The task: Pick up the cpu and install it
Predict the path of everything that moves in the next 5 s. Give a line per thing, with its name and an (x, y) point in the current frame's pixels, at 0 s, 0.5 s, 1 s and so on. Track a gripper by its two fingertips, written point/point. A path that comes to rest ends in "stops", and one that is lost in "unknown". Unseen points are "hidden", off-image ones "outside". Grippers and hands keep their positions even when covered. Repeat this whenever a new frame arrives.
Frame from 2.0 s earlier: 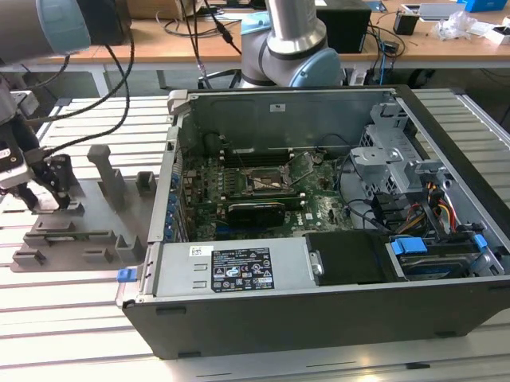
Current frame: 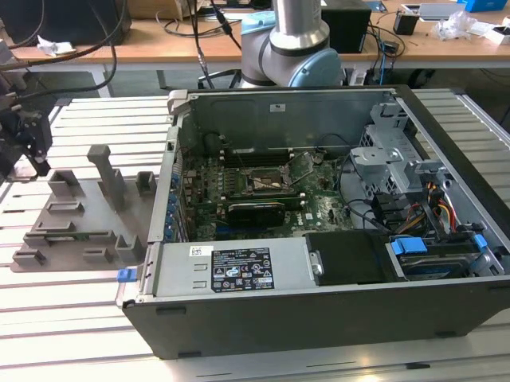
silver square CPU chip: (23, 171) (17, 162) (10, 152) (3, 141) (1, 133) hidden hidden hidden hidden hidden hidden
gripper: (49, 174)/(21, 176) (43, 165)/(14, 167) (38, 157)/(8, 158) (31, 147)/(1, 149) (27, 141)/outside (23, 135)/outside (19, 129)/outside (16, 124)/outside (12, 118)/outside (6, 109)/outside (9, 104)/outside

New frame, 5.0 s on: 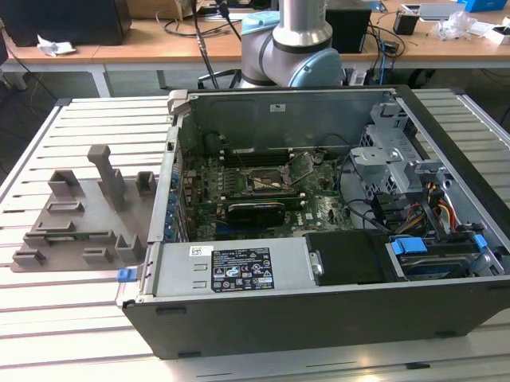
silver square CPU chip: hidden hidden (8, 94) (29, 94) (57, 94) (75, 93) (90, 93) (105, 93) (120, 93) (134, 94) (145, 94)
gripper: (9, 104)/outside (17, 104)/outside (42, 104)/(8, 105) (63, 104)/(29, 105) (84, 104)/(50, 105) (101, 104)/(68, 105) (115, 104)/(82, 105) (127, 104)/(94, 105) (143, 105)/(110, 106) (156, 105)/(123, 106) (168, 105)/(135, 106)

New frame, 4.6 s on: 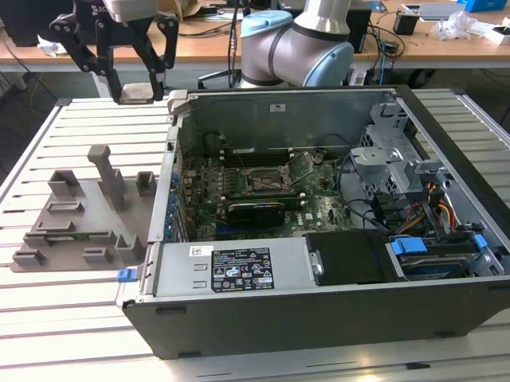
silver square CPU chip: (136, 94) (148, 94) (158, 95) (165, 95) (177, 95) (188, 97) (198, 102) (207, 106) (216, 111) (225, 115) (231, 121)
gripper: (158, 105)/(125, 106) (169, 106)/(137, 106) (179, 106)/(147, 107) (188, 107)/(156, 107) (197, 107)/(165, 108) (206, 108)/(174, 108) (214, 108)/(182, 109) (225, 115)/(194, 115) (232, 120)/(202, 121) (241, 126)/(211, 127) (248, 132)/(218, 133)

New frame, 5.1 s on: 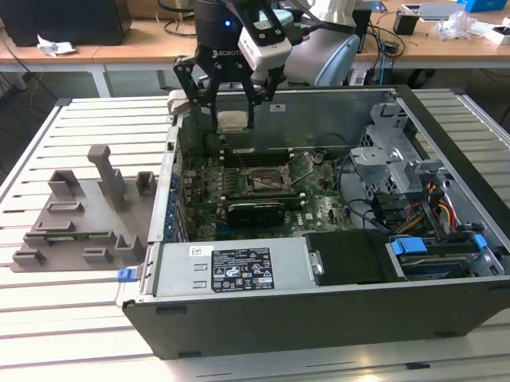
silver square CPU chip: (232, 122) (239, 130) (245, 136) (251, 141) (257, 146) (263, 150) (266, 154) (268, 154) stops
gripper: (249, 133)/(219, 133) (255, 139)/(226, 139) (261, 146)/(233, 147) (265, 150)/(237, 150) (271, 154)/(244, 155) (276, 159)/(249, 160) (279, 163)/(252, 164) (281, 162)/(255, 163) (281, 158)/(256, 159) stops

